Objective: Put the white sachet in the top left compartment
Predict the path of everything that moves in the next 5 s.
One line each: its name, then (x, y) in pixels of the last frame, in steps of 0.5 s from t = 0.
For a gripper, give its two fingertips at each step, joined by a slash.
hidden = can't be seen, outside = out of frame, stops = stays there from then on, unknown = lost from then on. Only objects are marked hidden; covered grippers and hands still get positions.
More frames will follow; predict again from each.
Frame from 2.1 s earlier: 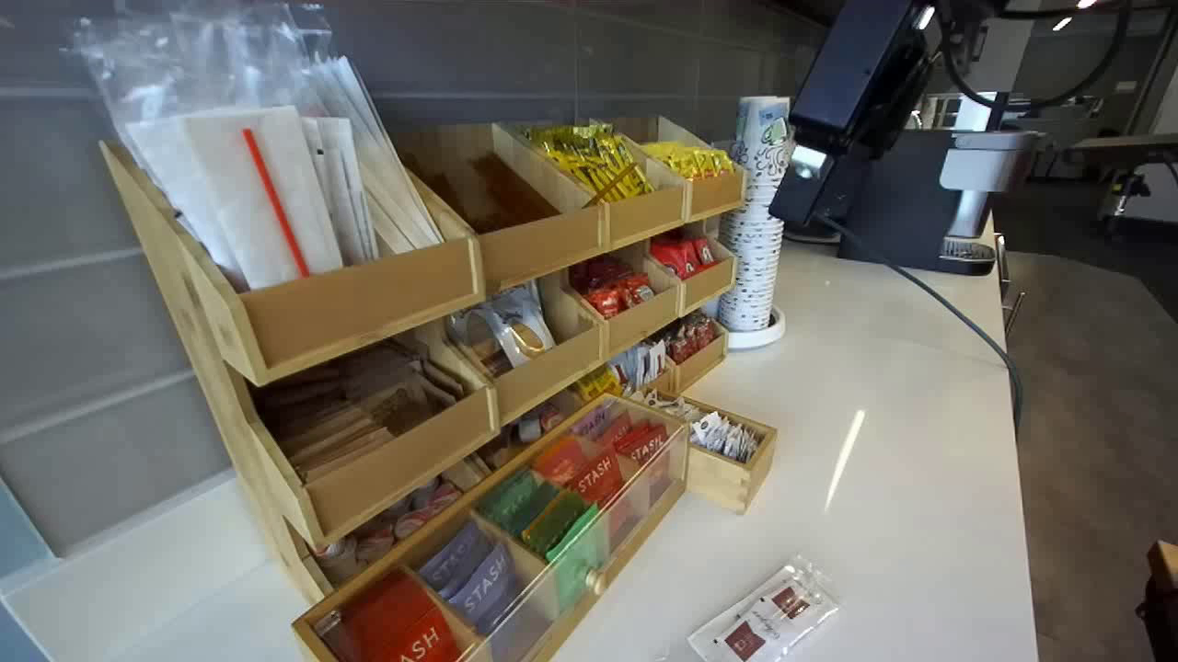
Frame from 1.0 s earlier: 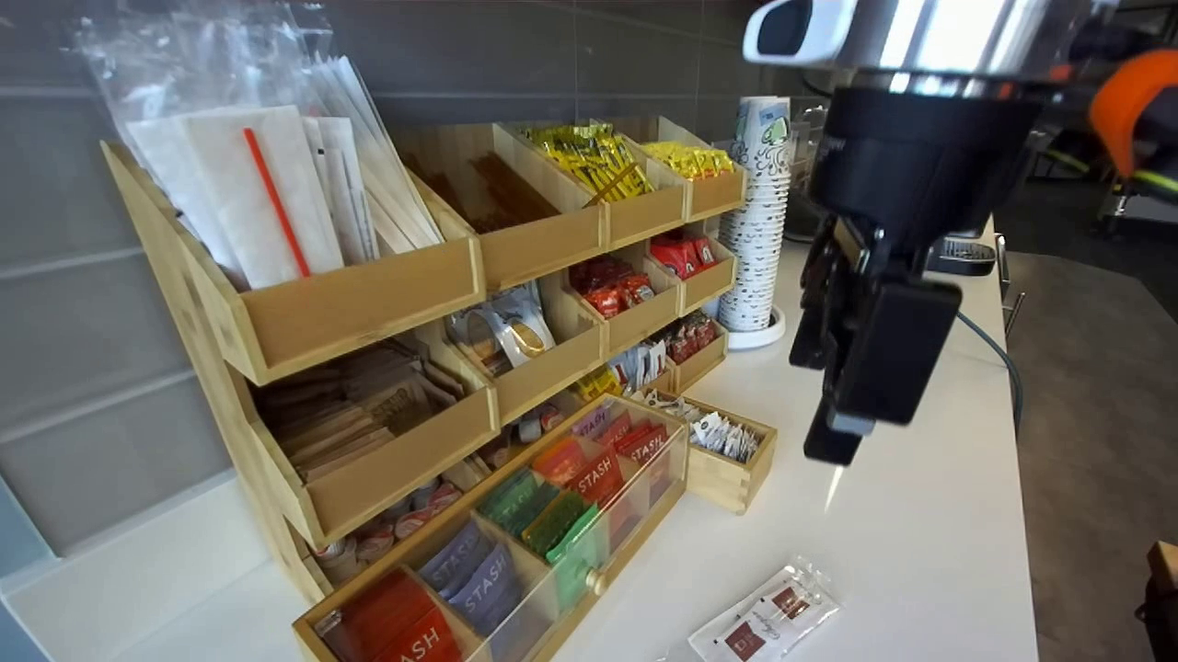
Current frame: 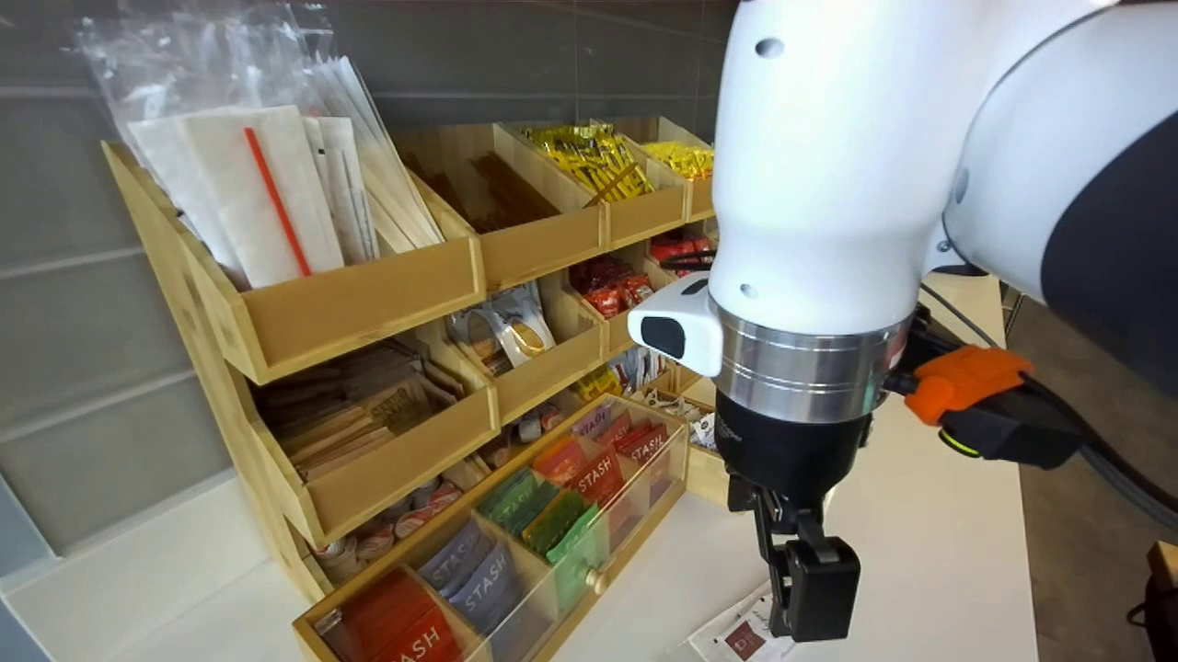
white sachet in clear wrapper: (747, 623) (747, 623) (747, 623) (745, 619) (742, 615) (740, 607) (749, 559) (744, 512) (736, 485) (691, 428) (616, 314)
gripper: (743, 509)/(783, 621) (733, 550)/(780, 656) (699, 573)/outside (685, 590)/outside (692, 624)/(705, 652) (694, 633)/(696, 636) (705, 583)/(707, 586) (699, 523)/(702, 526) (695, 477)/(698, 480) (660, 428)/(662, 430) (578, 291)/(579, 292)

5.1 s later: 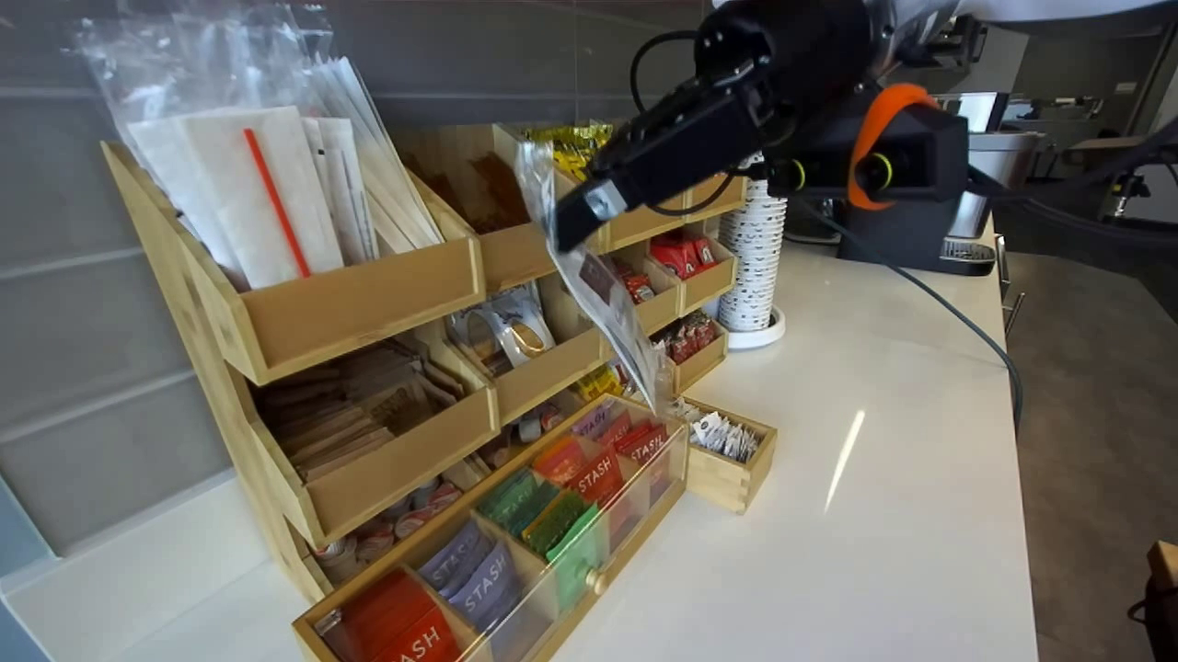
white sachet in clear wrapper: (595, 281) (560, 237) (510, 150) (445, 65) (400, 50) (387, 51) (403, 66) (404, 76) (398, 98) (387, 152) (384, 187)
gripper: (555, 245)/(556, 246) (513, 181)/(513, 181) (473, 61)/(473, 59) outside outside outside outside (385, 3)/(383, 1) (377, 19)/(375, 17) (369, 102)/(367, 101) (363, 125)/(342, 119)

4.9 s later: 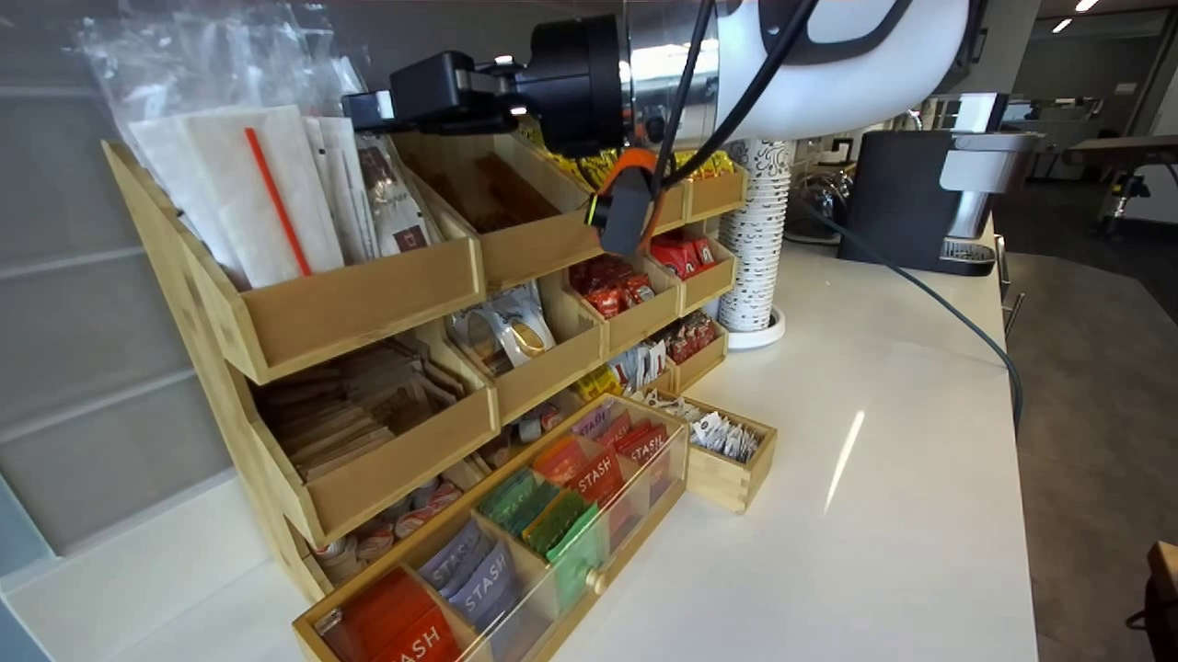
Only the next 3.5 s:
gripper: (362, 127)/(351, 124) (385, 129)/(339, 119) (429, 134)/(370, 126) (477, 142)/(429, 151) (528, 197)/(498, 220) (586, 183)/(577, 215) (638, 192)/(668, 227) (712, 110)/(792, 118)

